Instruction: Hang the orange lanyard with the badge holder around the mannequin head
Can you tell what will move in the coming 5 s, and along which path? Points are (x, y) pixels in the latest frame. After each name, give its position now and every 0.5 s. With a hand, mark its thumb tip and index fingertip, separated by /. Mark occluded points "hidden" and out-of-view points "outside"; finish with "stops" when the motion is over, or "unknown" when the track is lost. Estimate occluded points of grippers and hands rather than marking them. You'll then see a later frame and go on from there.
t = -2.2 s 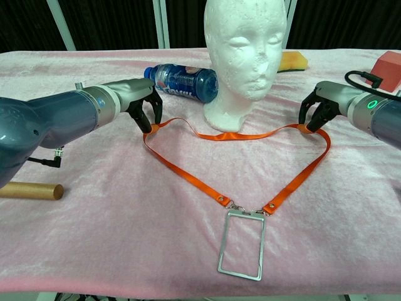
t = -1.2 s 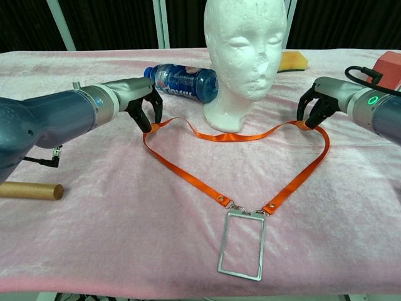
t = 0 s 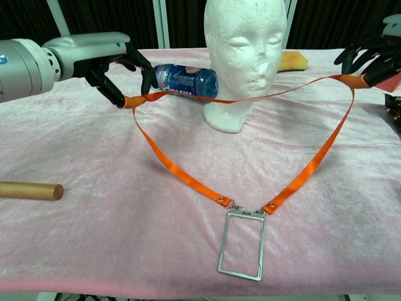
orange lanyard with badge holder: (242, 171) (247, 145) (252, 95) (251, 65) (247, 55) (240, 52) (236, 52) (233, 55) (230, 61) (228, 72) (229, 85)
left robot hand: (145, 98)/(145, 95) (162, 62)/(161, 58) (166, 24)/(164, 20) (155, 4)/(153, 3) outside outside outside outside (141, 1)/(137, 0) (141, 11)/(136, 6) (150, 28)/(144, 22)
right robot hand: (340, 78)/(345, 74) (351, 30)/(356, 25) outside outside outside outside outside outside outside outside (294, 0)/(297, 0)

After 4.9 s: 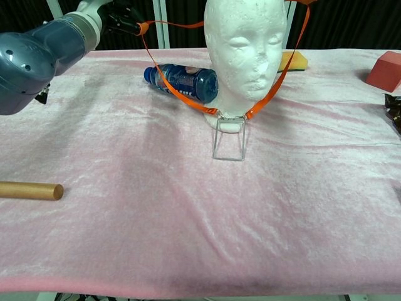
orange lanyard with badge holder: (229, 83) (228, 100) (227, 110) (227, 110) (227, 110) (227, 110) (227, 110) (227, 110) (227, 110) (227, 112) (230, 119)
left robot hand: (148, 26)/(143, 21) (159, 38)/(146, 16) (162, 42)/(149, 7) (148, 41)/(143, 1) (93, 54)/(89, 9) (15, 77)/(9, 28) outside outside outside outside outside
right robot hand: (294, 0)/(298, 0) (298, 5)/(297, 0) outside outside outside (393, 103)/(387, 95) (347, 140)/(322, 146) (280, 143)/(258, 143) (254, 141)/(236, 142) (253, 154)/(240, 158) (259, 160)/(252, 174)

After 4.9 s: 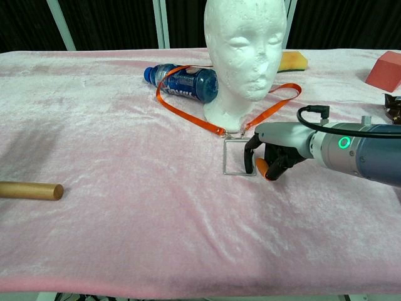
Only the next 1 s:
orange lanyard with badge holder: (229, 118) (234, 123) (235, 125)
right robot hand: (257, 159)/(249, 172) (269, 164)/(265, 181) (285, 154)/(267, 132)

